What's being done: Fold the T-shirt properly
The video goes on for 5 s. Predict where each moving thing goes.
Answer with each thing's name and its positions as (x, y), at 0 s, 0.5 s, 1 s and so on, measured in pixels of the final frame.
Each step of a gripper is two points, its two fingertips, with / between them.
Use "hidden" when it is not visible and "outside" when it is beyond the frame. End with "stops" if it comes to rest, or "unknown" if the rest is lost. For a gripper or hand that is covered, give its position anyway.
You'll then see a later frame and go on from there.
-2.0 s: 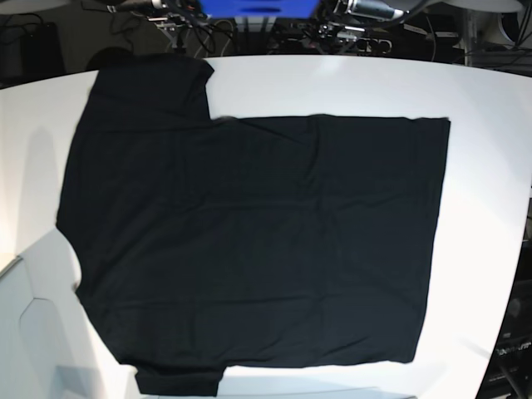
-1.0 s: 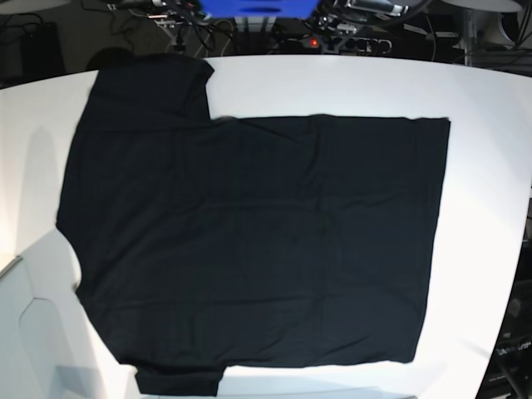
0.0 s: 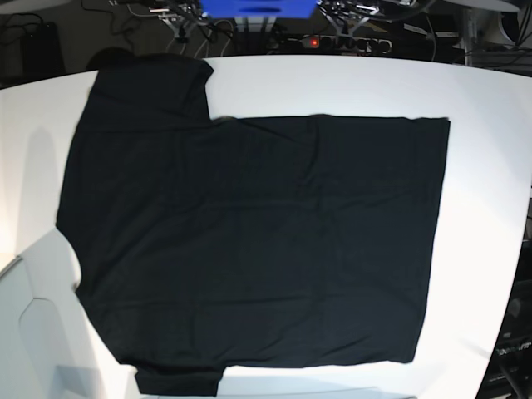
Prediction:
robot's left gripper: (337, 9)/(337, 9) (331, 9)/(331, 9) (331, 7)/(331, 7) (320, 17)/(320, 17) outside (370, 12)/(370, 12) (425, 79)/(400, 81) (478, 111)/(452, 122) (466, 113)/(442, 125) (449, 120)/(448, 121) (447, 119)/(446, 120)
robot's right gripper: (194, 14)/(193, 14) (189, 12)/(188, 12) (190, 12)/(189, 12) (176, 11)/(175, 11) outside (107, 24)/(106, 24) (102, 86)/(95, 86) (111, 111)/(87, 109) (110, 111)/(87, 109) (94, 110)/(71, 107) (99, 107)/(73, 107)

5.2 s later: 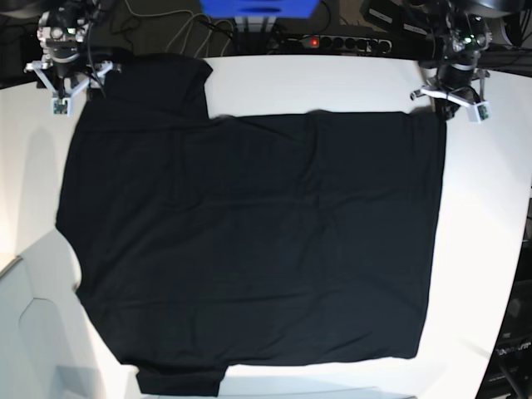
black T-shirt: (242, 228) (242, 227) (241, 226) (241, 226) (244, 245) (247, 266) (249, 273) (249, 275) stops
robot's left gripper: (447, 115)/(446, 115) (446, 112)/(445, 113) (447, 112)/(446, 112) (450, 121)/(449, 121) (478, 150)/(478, 150) (480, 194)/(479, 195) (477, 224)/(476, 225) (469, 238)/(469, 238) (470, 242)/(470, 243) (472, 241)/(466, 247) (475, 210)/(461, 222)
robot's right gripper: (94, 99)/(69, 98) (108, 97)/(83, 100) (106, 105)/(90, 106) (88, 119)/(86, 119) (80, 163)/(78, 163) (90, 230)/(88, 230) (100, 262)/(99, 262) (105, 278)/(103, 278) (123, 284)/(121, 284) (121, 284)/(102, 288) (100, 263)/(81, 265)

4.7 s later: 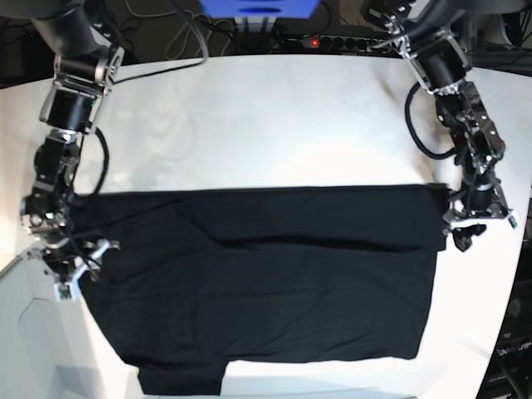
black T-shirt: (249, 278) (249, 278) (251, 276) (251, 276) (251, 274) (250, 266) (250, 287) (248, 267) (250, 233) (252, 199) (253, 187)
robot's left gripper: (479, 235)/(466, 248) (461, 192)/(448, 204) (451, 196)/(450, 197) (451, 195)/(450, 196) (452, 192)/(451, 193) (460, 189)/(459, 190) (477, 242)/(476, 243) (464, 206)/(463, 207) (467, 151)/(466, 152) (467, 114)/(466, 115) (465, 99)/(464, 99)
robot's right gripper: (103, 279)/(83, 281) (99, 262)/(80, 264) (74, 248)/(54, 247) (79, 217)/(60, 217) (81, 207)/(68, 206) (64, 205)/(61, 206) (42, 270)/(38, 270) (54, 220)/(51, 221) (61, 175)/(57, 176) (63, 127)/(59, 128) (69, 106)/(66, 107)

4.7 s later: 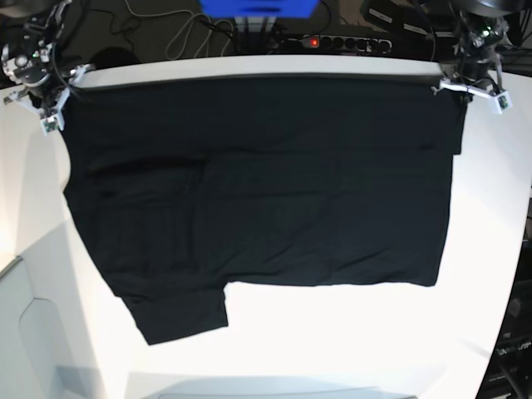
robot's left gripper: (466, 104)/(464, 104) (465, 98)/(463, 99) (480, 82)/(465, 92) (522, 123)/(504, 141) (515, 194)/(498, 213) (491, 246)/(476, 264) (467, 254)/(449, 269) (453, 265)/(432, 276) (443, 258)/(424, 269) (435, 258)/(434, 259) (435, 247)/(433, 247)
robot's right gripper: (67, 110)/(64, 111) (67, 112)/(64, 113) (71, 108)/(57, 114) (67, 161)/(46, 167) (100, 266)/(81, 268) (111, 288)/(95, 285) (118, 274)/(102, 271) (118, 266)/(116, 265) (119, 266)/(117, 265) (119, 266)/(117, 266) (112, 262)/(110, 262)

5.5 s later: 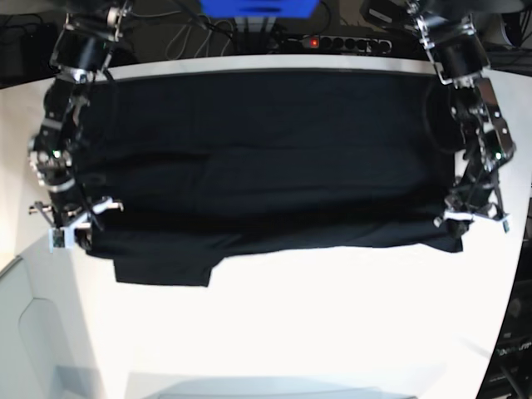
black T-shirt: (256, 167) (255, 152) (255, 152) (255, 152) (255, 152) (256, 152) (256, 153) (256, 153) (256, 153) (256, 153) (258, 158)
robot's left gripper: (461, 233)/(460, 234) (446, 196)/(445, 197) (478, 187)/(461, 202) (470, 204)/(454, 219) (459, 214)/(451, 219) (454, 217)/(453, 218) (458, 230)/(457, 230) (457, 230)/(457, 231) (457, 227)/(457, 228) (458, 227)/(457, 228) (483, 237)/(482, 237)
robot's right gripper: (92, 250)/(90, 250) (95, 214)/(93, 214) (97, 216)/(88, 217) (100, 218)/(84, 219) (99, 223)/(83, 224) (98, 227)/(82, 228) (99, 256)/(77, 257) (126, 262)/(106, 262) (126, 243)/(106, 243) (136, 246)/(134, 246) (125, 276)/(123, 276)

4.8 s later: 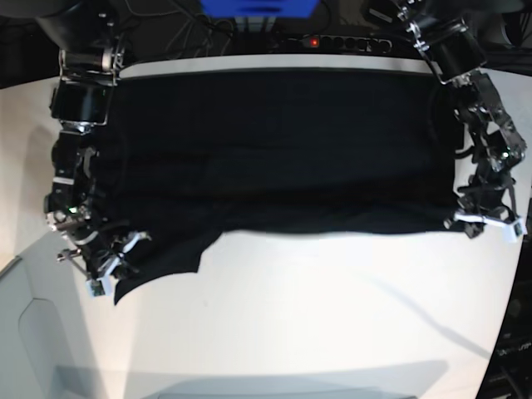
black T-shirt: (257, 159) (259, 156) (260, 140) (260, 135) (260, 131) stops
robot's left gripper: (474, 233)/(474, 233) (485, 228)/(484, 228) (497, 188)/(496, 188) (496, 178)/(496, 179) (488, 160)/(488, 160) (492, 156)/(491, 157) (487, 145)/(486, 145) (480, 123)/(479, 124) (471, 112)/(471, 113) stops
robot's right gripper: (128, 273)/(126, 274) (110, 260)/(107, 261) (100, 194)/(97, 195) (91, 158)/(89, 158) (83, 142)/(81, 143) (88, 129)/(85, 130) (88, 126)/(86, 127) (89, 121)/(87, 122) (90, 119)/(88, 120) (91, 141)/(89, 141) (75, 141)/(54, 143)

